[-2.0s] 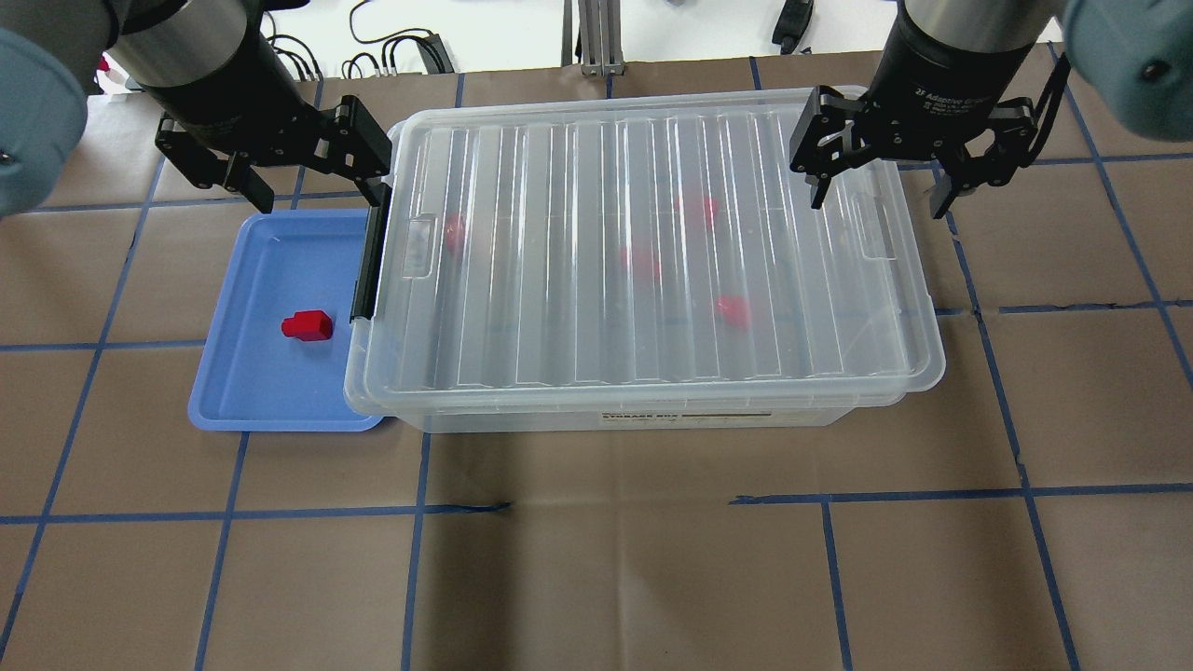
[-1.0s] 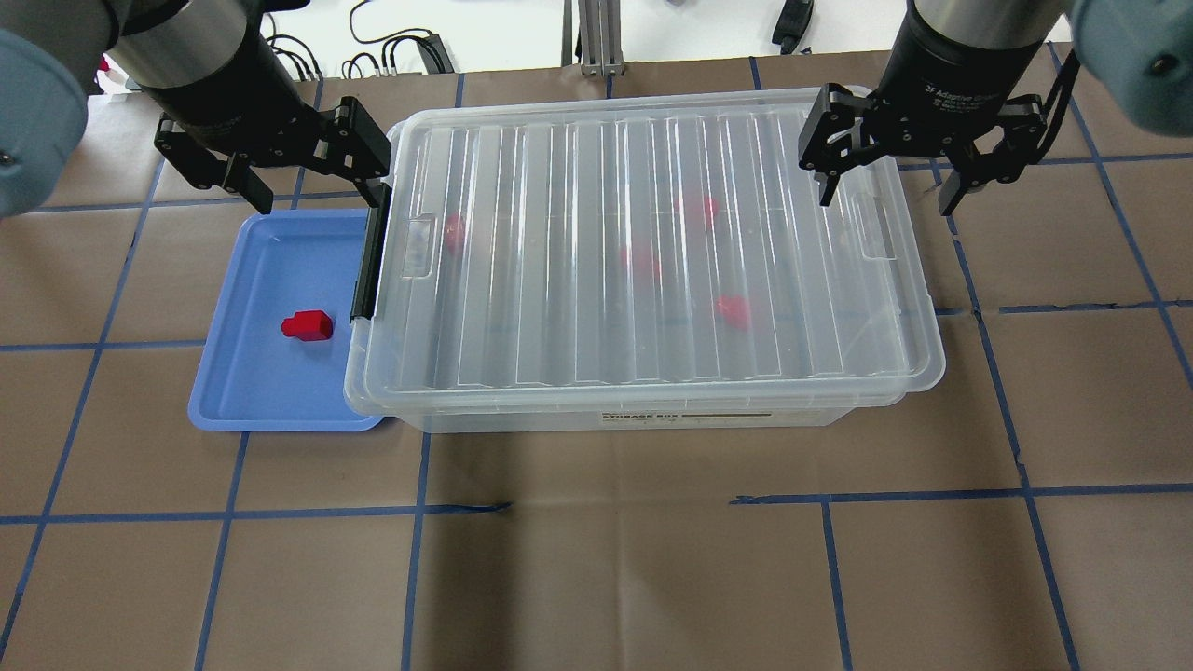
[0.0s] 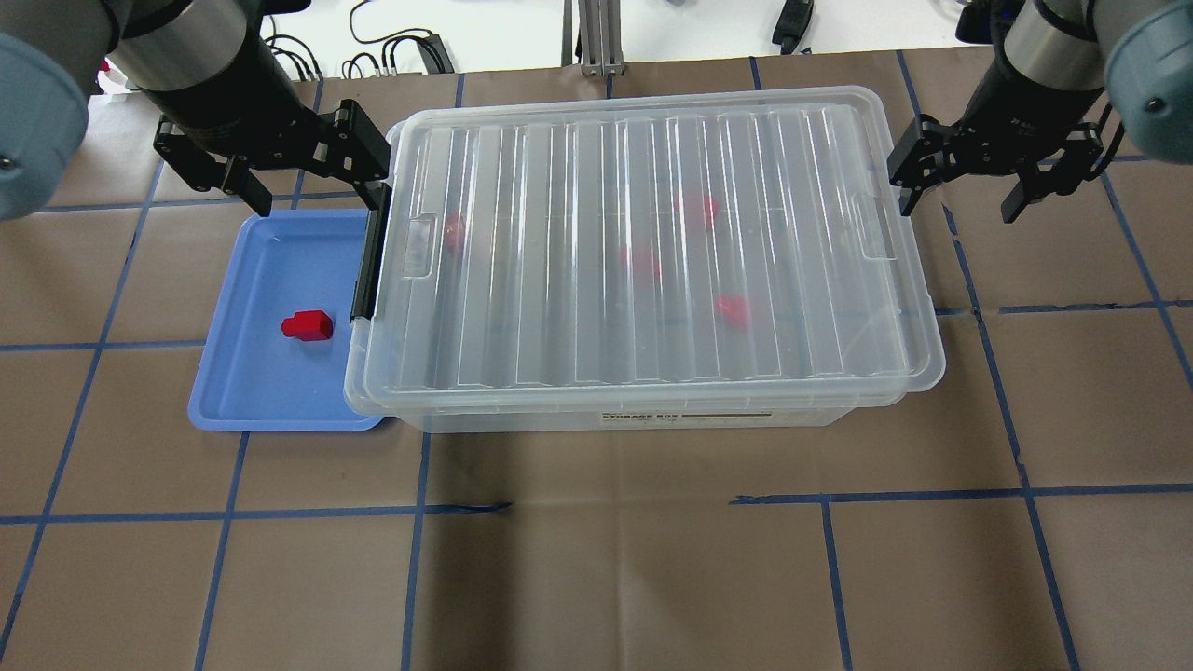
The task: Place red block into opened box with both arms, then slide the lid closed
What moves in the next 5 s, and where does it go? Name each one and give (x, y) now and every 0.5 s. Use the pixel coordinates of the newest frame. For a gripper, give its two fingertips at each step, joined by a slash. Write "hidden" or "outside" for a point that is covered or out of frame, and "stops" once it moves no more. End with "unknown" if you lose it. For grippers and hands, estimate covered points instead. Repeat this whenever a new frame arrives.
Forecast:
clear plastic lid: (647, 250) (647, 250) (647, 250) (676, 248) (706, 246) (753, 247) (801, 248) (833, 248) (846, 248) stops
robot's left gripper: (273, 207)/(373, 201) (273, 207)/(373, 200) (274, 208)/(373, 201) (273, 207)/(373, 200) (273, 207)/(373, 200) (273, 207)/(373, 200) (273, 207)/(373, 200) (273, 207)/(373, 200) (273, 207)/(373, 200) (272, 209)/(370, 208) (256, 198)/(341, 229)
robot's right gripper: (907, 210)/(1001, 216) (892, 248)/(980, 253) (903, 264)/(988, 268) (918, 262)/(1002, 263) (959, 256)/(1043, 254) (1009, 255)/(1093, 248) (1060, 258)/(1146, 250) (1100, 263)/(1190, 256) (1120, 256)/outside (1099, 206)/outside (982, 176)/(1090, 189)

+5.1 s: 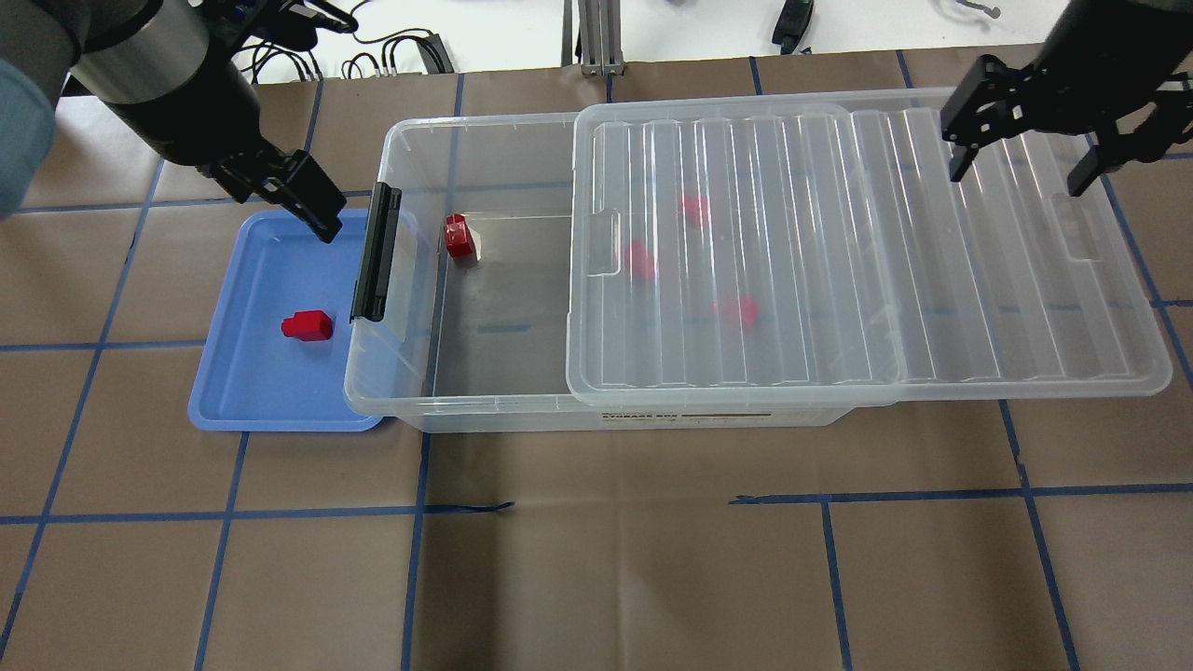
red block: (308, 326) (308, 326) (308, 326) (308, 326) (308, 326) (308, 326) (308, 326) (316, 287) (325, 244) (427, 242) (481, 276)
robot's left gripper: (250, 197)/(329, 233) (222, 212)/(264, 271) (250, 241)/(249, 311) (281, 281)/(268, 342) (302, 298)/(289, 356) (310, 301)/(299, 355) (312, 316)/(307, 340) (297, 291)/(294, 315) (323, 237)/(320, 263) (423, 233)/(423, 258) (483, 265)/(483, 288)
robot's right gripper: (958, 176)/(1067, 189) (832, 200)/(944, 211) (817, 207)/(927, 217) stops

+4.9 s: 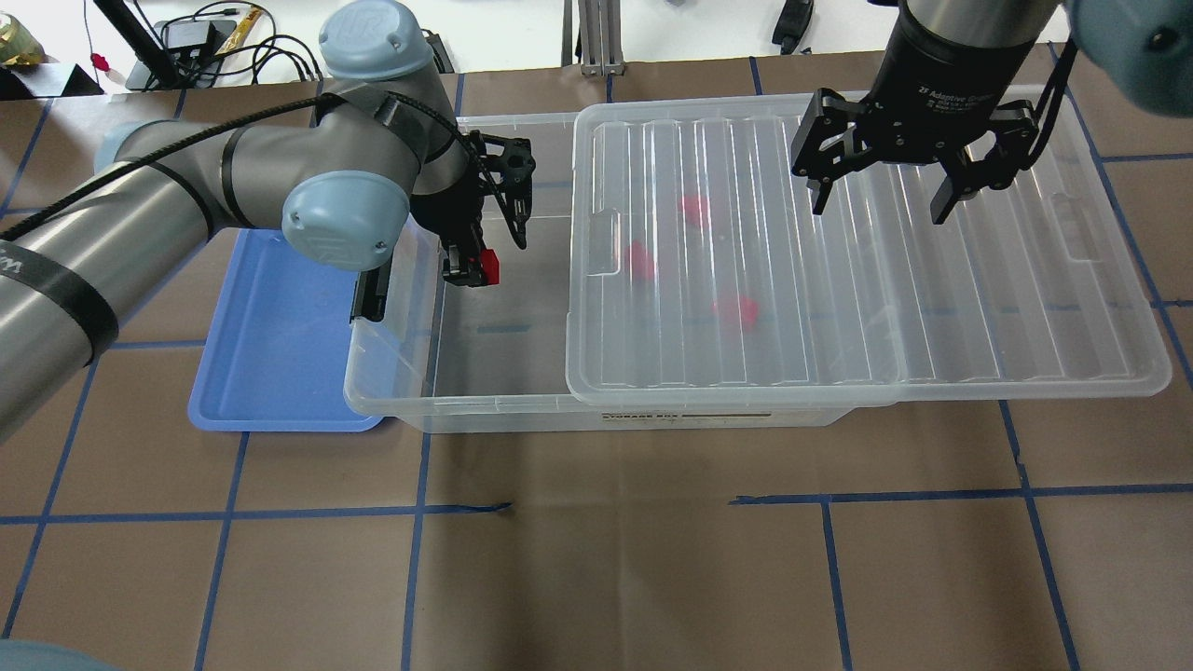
clear plastic lid: (846, 248) (846, 248) (846, 248) (846, 248) (846, 248) (846, 248) (846, 248) (846, 248) (846, 248) (822, 248) (784, 246)
red block: (477, 268) (494, 301) (498, 311) stops
robot's left gripper: (478, 258)/(478, 282) (498, 294)/(498, 316) (493, 272)/(493, 324) (450, 235)/(453, 297) (364, 213)/(380, 281) (285, 184)/(348, 242) (261, 166)/(360, 177) (247, 204)/(354, 186) (241, 214)/(350, 196) stops
robot's right gripper: (820, 207)/(929, 216) (821, 208)/(930, 217) (821, 208)/(930, 217) (821, 214)/(929, 223) (951, 179)/(1058, 180) (1142, 193)/outside (1186, 238)/outside (1162, 266)/outside (1142, 273)/outside (1114, 275)/outside (1067, 270)/(1152, 276)

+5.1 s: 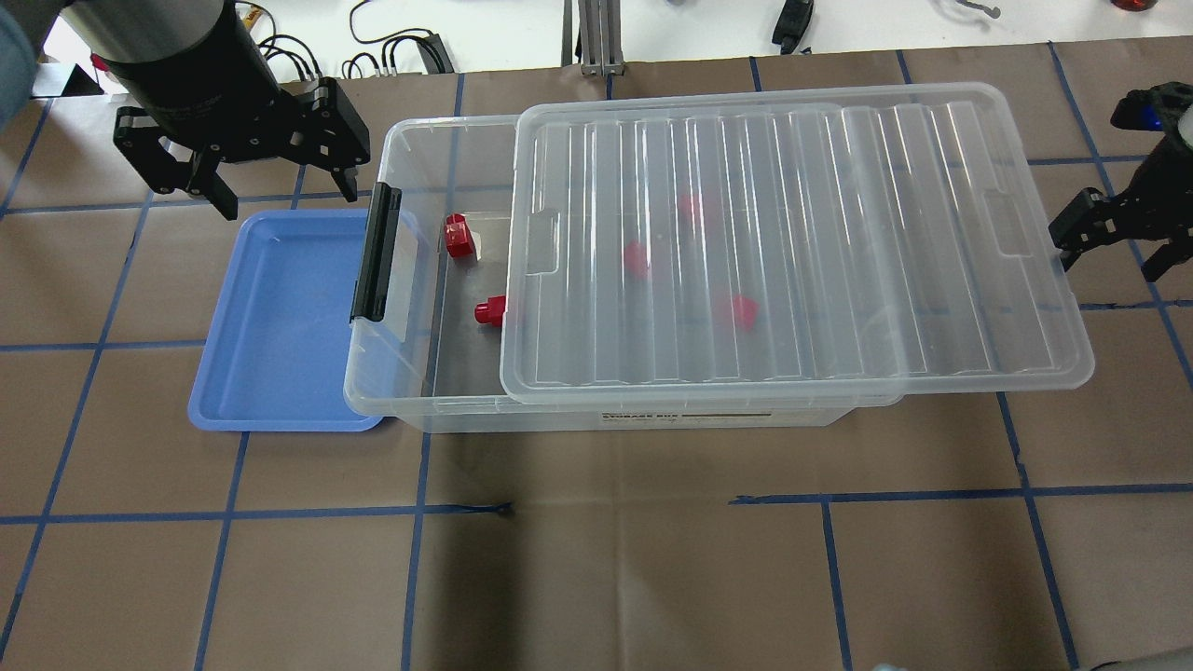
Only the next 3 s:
clear plastic lid: (777, 246) (728, 248) (698, 252) (678, 253) (656, 254) stops
robot's right gripper: (1059, 268)/(1144, 274) (1012, 260)/(1097, 265) (978, 270)/(1063, 276) (955, 277)/(1038, 286) (927, 277)/(1009, 284) (939, 247)/(1023, 253) (946, 191)/(1043, 198)

